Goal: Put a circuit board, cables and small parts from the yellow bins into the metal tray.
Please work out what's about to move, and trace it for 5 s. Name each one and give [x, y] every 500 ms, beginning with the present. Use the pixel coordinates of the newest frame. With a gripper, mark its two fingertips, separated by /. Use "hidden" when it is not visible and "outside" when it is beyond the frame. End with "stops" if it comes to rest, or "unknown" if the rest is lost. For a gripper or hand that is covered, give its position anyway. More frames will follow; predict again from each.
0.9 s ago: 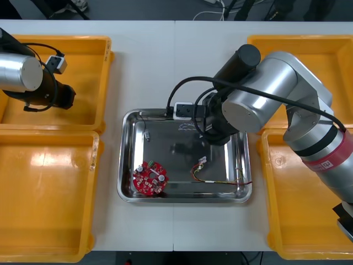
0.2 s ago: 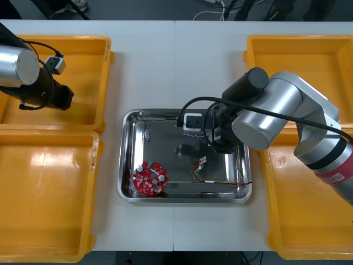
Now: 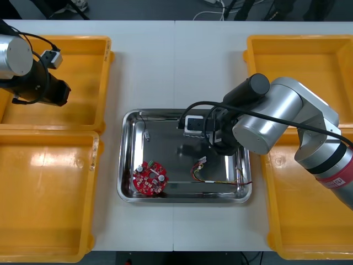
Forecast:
robot's left gripper: [61, 100]/[58, 100] [52, 97]/[49, 97] [53, 94]/[49, 93] [64, 87]/[60, 86] [91, 93]/[88, 92] [123, 108]/[120, 107] [151, 122]/[147, 121] [162, 129]/[158, 129] [162, 133]/[158, 133] [161, 133]/[158, 132] [169, 133]/[152, 131]
robot's right gripper: [212, 135]/[212, 135] [211, 140]/[211, 133] [214, 146]/[215, 129] [231, 138]/[233, 120] [241, 115]/[248, 99] [271, 102]/[285, 90] [298, 99]/[317, 92] [320, 114]/[341, 111] [337, 127]/outside [339, 125]/outside [343, 127]/outside

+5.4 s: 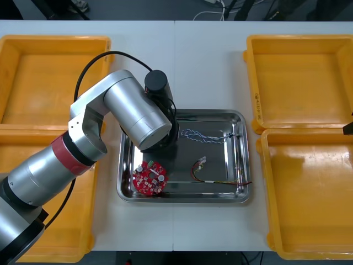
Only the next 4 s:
robot's left gripper: [168, 135]/[151, 133] [155, 127]/[136, 126] [122, 113]/[102, 114] [81, 113]/[60, 113] [44, 123]/[23, 125] [24, 141]/[3, 141] [18, 159]/outside [9, 154]/outside [8, 153]/outside
robot's right gripper: [344, 132]/outside [341, 141]/outside stops

